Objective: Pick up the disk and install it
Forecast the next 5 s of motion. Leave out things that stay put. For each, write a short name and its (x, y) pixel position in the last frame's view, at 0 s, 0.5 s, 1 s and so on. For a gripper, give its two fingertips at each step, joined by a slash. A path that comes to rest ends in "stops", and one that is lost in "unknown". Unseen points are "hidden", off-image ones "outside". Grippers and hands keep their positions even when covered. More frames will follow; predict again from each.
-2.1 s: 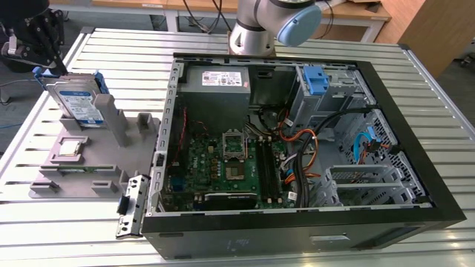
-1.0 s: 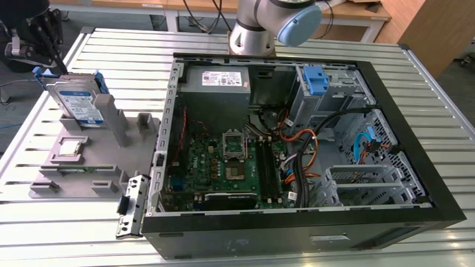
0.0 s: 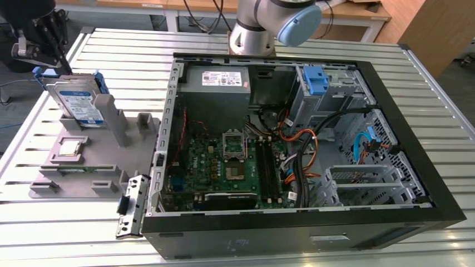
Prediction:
gripper: (65, 74)/(65, 74) (65, 73)/(65, 74) (65, 73)/(65, 74) (66, 72)/(65, 75) (68, 69)/(63, 78) (69, 65)/(61, 81) (70, 66)/(61, 83) (72, 69)/(63, 85) (73, 71)/(65, 88) (74, 74)/(66, 90) (75, 75)/(67, 91)

